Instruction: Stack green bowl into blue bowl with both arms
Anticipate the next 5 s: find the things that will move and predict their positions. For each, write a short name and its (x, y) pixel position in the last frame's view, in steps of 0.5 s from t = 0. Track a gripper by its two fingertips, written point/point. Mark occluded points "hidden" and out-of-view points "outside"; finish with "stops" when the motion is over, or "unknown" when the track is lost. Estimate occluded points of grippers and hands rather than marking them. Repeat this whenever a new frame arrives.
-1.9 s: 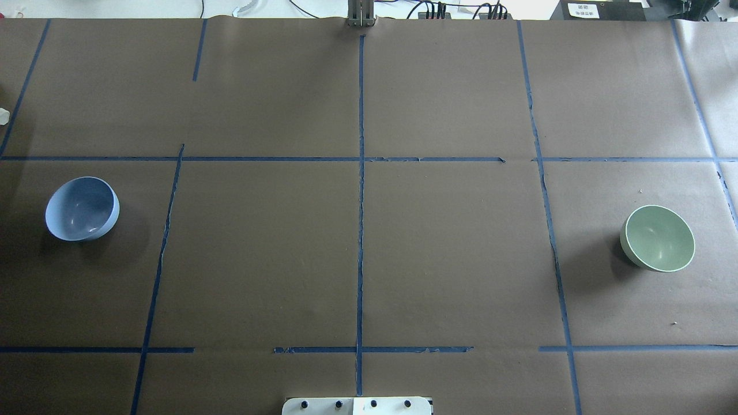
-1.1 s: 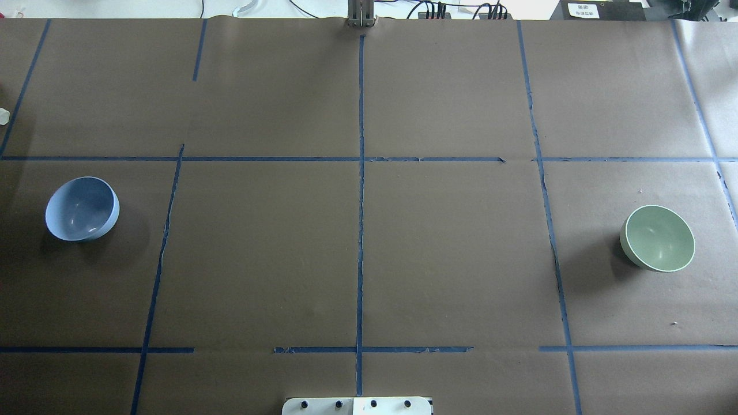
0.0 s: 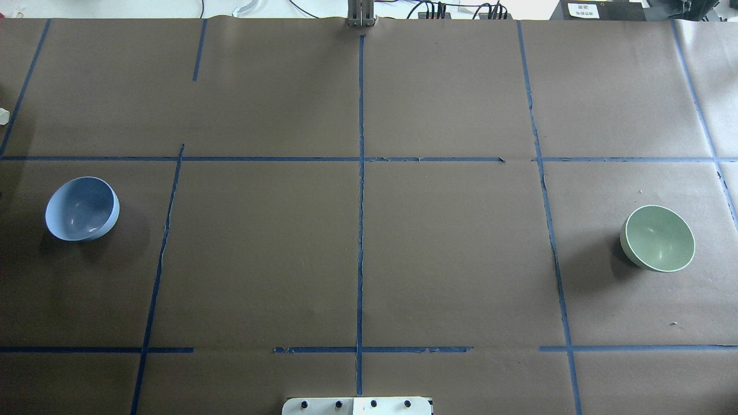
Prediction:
blue bowl: (82, 209) (82, 209) (85, 207) (148, 182) (211, 156) (330, 190) (351, 214) stops
robot's left gripper: outside/(3, 200) (19, 207)/(59, 204) (47, 209)/(74, 207) (76, 205)/(78, 204) (163, 164)/(165, 163) (297, 202)/(299, 201) (323, 226)/(325, 225) (309, 226)/(332, 221) (177, 176)/(224, 178) outside outside
robot's right gripper: outside outside outside outside outside outside outside outside outside (712, 187)/outside (687, 210)/(729, 214)

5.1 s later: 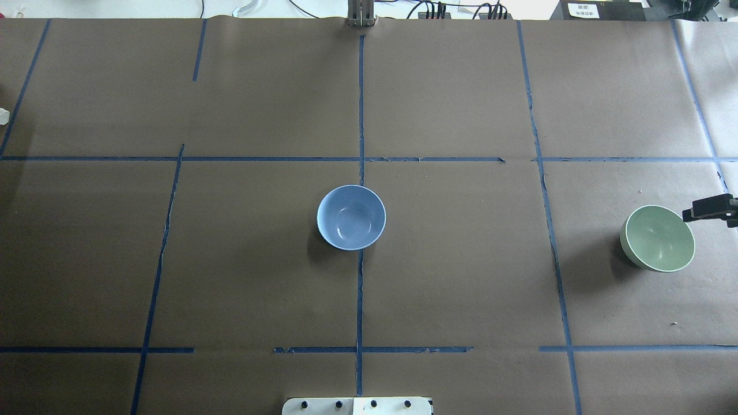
green bowl: (657, 239) (657, 239) (655, 237) (604, 199) (471, 166) (371, 182) (357, 200) (351, 218) stops
robot's right gripper: (684, 216)/(725, 221) (679, 235)/(713, 238) (675, 239)/(686, 240) (629, 206)/(631, 207) (492, 174)/(494, 175) (405, 194)/(407, 195) (387, 212)/(389, 213) (381, 232)/(383, 233) (373, 213)/(393, 222) (430, 151)/(474, 161) (577, 106)/(623, 103)

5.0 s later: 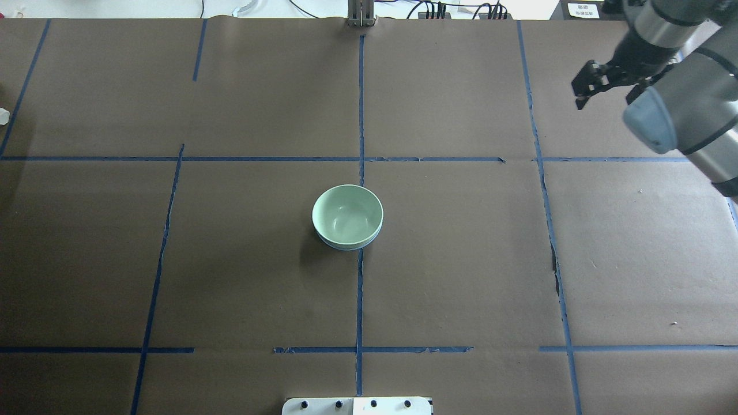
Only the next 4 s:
robot's right gripper: (577, 106)/(623, 103) outside outside outside outside outside outside stops

